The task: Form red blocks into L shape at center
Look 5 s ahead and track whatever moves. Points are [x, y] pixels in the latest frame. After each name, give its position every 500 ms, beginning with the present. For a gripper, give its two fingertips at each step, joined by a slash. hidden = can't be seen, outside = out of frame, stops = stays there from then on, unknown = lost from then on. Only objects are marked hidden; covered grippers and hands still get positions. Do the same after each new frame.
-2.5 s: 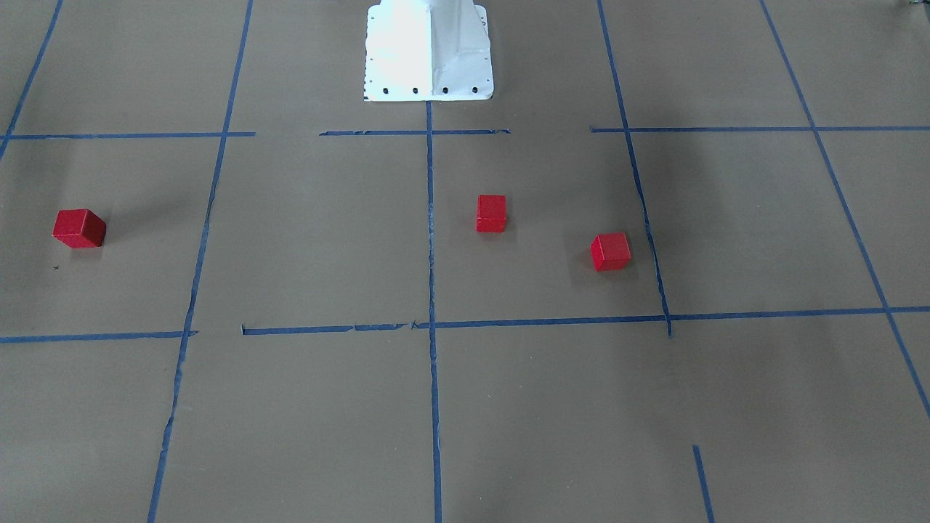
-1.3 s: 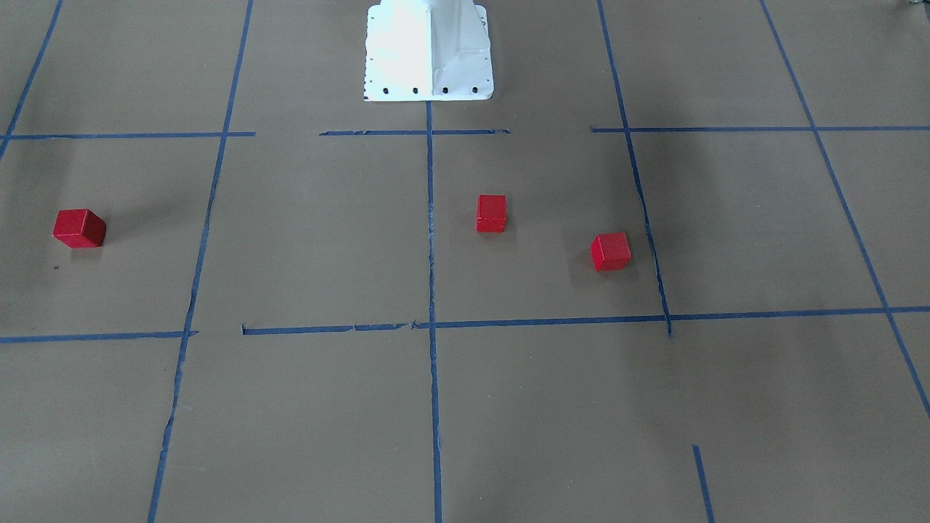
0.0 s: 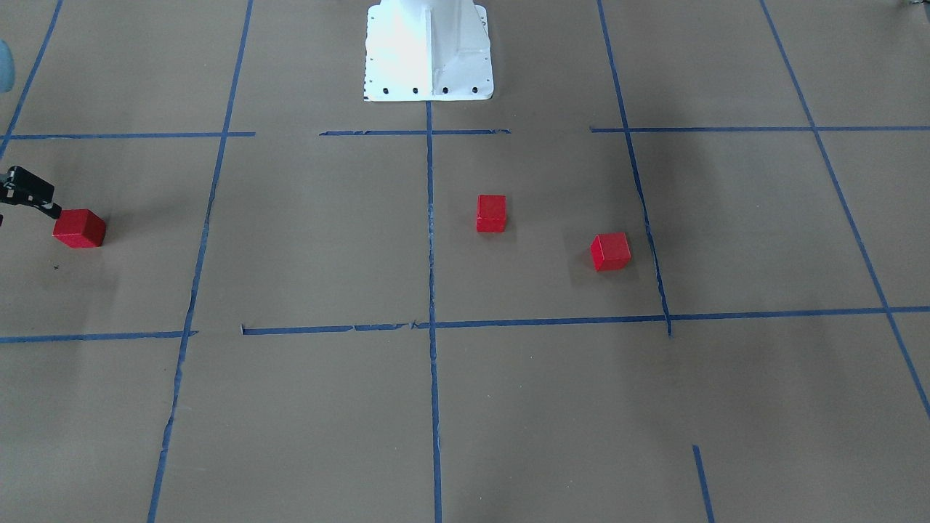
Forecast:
red cube: [80, 228] [80, 228] [80, 228] [80, 228] [135, 220] [205, 212] [307, 201] [408, 191] [420, 192] [428, 194] [432, 196]
robot's right gripper: [55, 214]/[1, 222] [91, 218]/[38, 225] [97, 221]/[44, 227] [96, 225]/[59, 229] [114, 216]/[83, 222] [237, 203]/[210, 209] [361, 184]/[333, 187] [423, 187]/[395, 189] [438, 191]/[410, 193] stops

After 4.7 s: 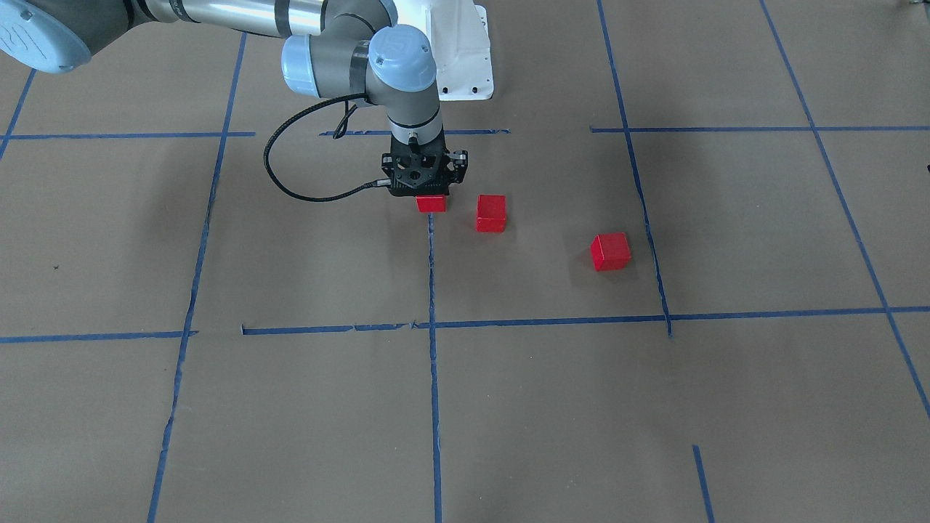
red cube: [491, 214] [491, 214] [491, 214] [491, 214] [491, 214] [491, 214] [491, 214] [490, 216] [487, 226] [484, 236] [466, 242]
robot's left gripper: outside outside outside/[926, 168] [896, 192]/[843, 179] [732, 199]/[683, 186] [580, 198]/[531, 189] [527, 203]/[479, 203] [516, 209]/[469, 210] [508, 215]/[476, 216] [500, 235]/[472, 235] [472, 242]/[443, 244]
robot's right gripper: [443, 194]/[416, 195] [446, 195]/[411, 196] [456, 186]/[407, 189] [415, 172]/[362, 177] [312, 176]/[257, 183] [233, 184]/[177, 192] [212, 187]/[157, 195] stops

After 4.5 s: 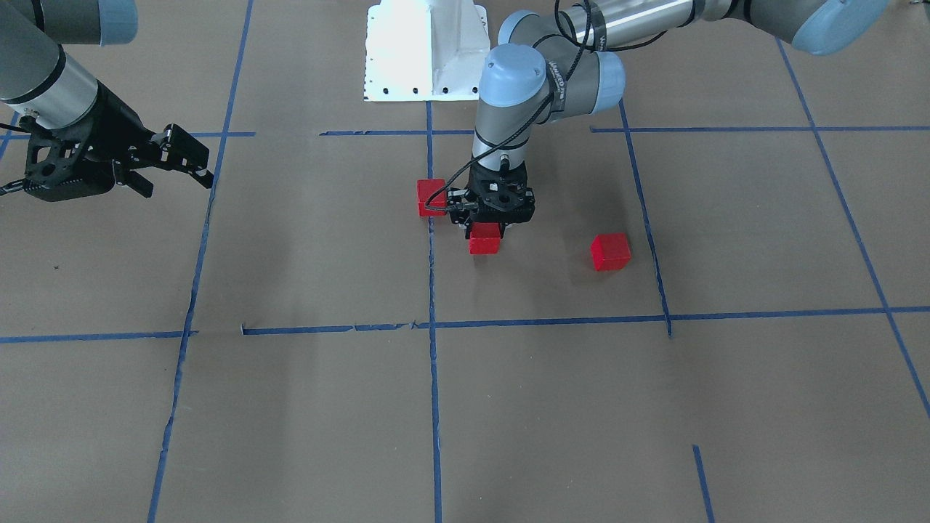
red cube: [484, 237] [466, 242] [449, 234] [437, 223] stops
robot's left gripper: [498, 236]/[470, 236] [471, 242]/[442, 243] [458, 228]/[429, 230] [451, 222]/[422, 223] [448, 219]/[420, 220] [448, 218]/[420, 219] [447, 217]/[418, 219] [452, 215]/[412, 216] [452, 211]/[403, 212] [519, 231]/[467, 233] [622, 246]/[573, 253]

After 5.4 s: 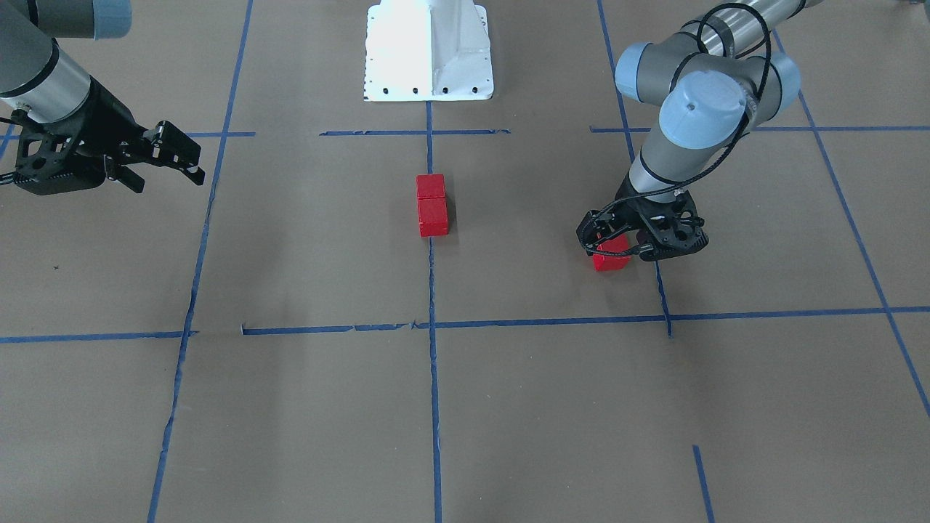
red cube: [610, 251] [610, 251] [610, 251] [608, 251] [605, 250] [602, 250] [562, 234] [523, 216] [491, 205] [476, 209] [469, 213]
robot's left gripper: [638, 241]/[590, 250] [640, 245]/[594, 256] [636, 259]/[592, 267] [634, 260]/[593, 267] [628, 253]/[589, 259] [613, 247]/[586, 251] [574, 230]/[550, 244] [519, 198]/[512, 222] [485, 194]/[487, 218] [475, 199]/[480, 223] [467, 205]/[472, 229]

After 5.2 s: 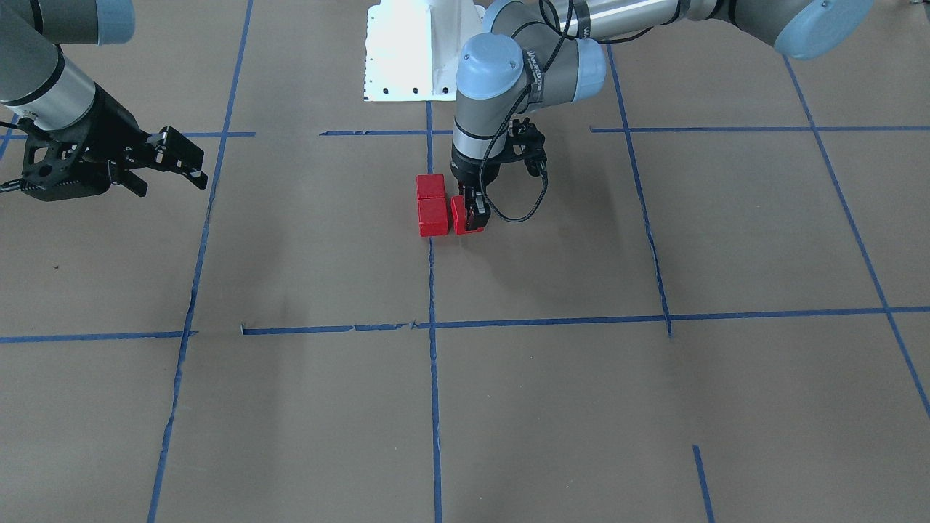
robot's left gripper: [465, 205]/[471, 229] [463, 209]/[468, 232] [461, 207]/[466, 230] [458, 203]/[464, 227] [458, 192]/[467, 231] [462, 184]/[466, 225] [526, 178]/[514, 217] [646, 186]/[613, 213] [785, 184]/[736, 195] outside/[882, 188] outside
robot's right gripper: [204, 185]/[148, 191] [204, 184]/[149, 191] [204, 185]/[149, 192] [204, 185]/[148, 192] [204, 185]/[148, 192] [203, 184]/[148, 191] [164, 195]/[107, 199] [63, 218]/[4, 215] outside outside outside

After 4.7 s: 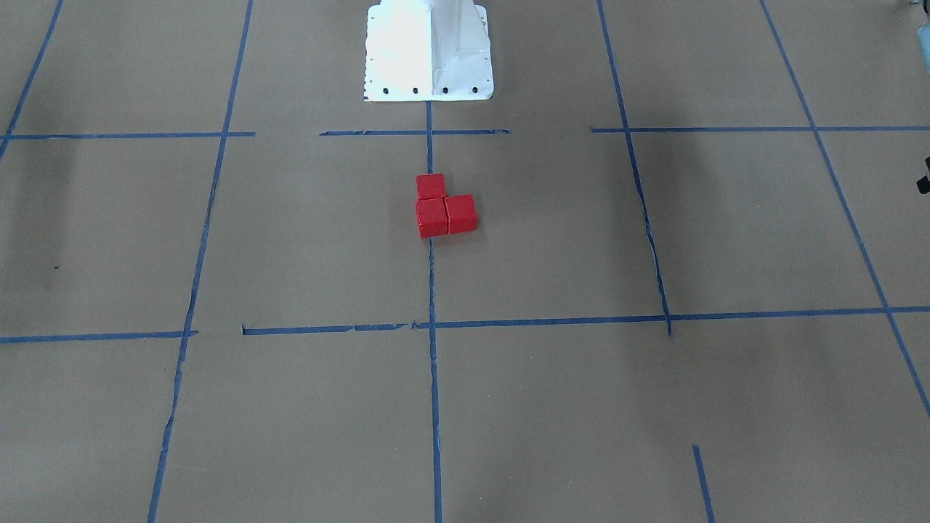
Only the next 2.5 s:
robot's left gripper: outside/[918, 184] outside outside/[925, 162] outside/[925, 155] stops

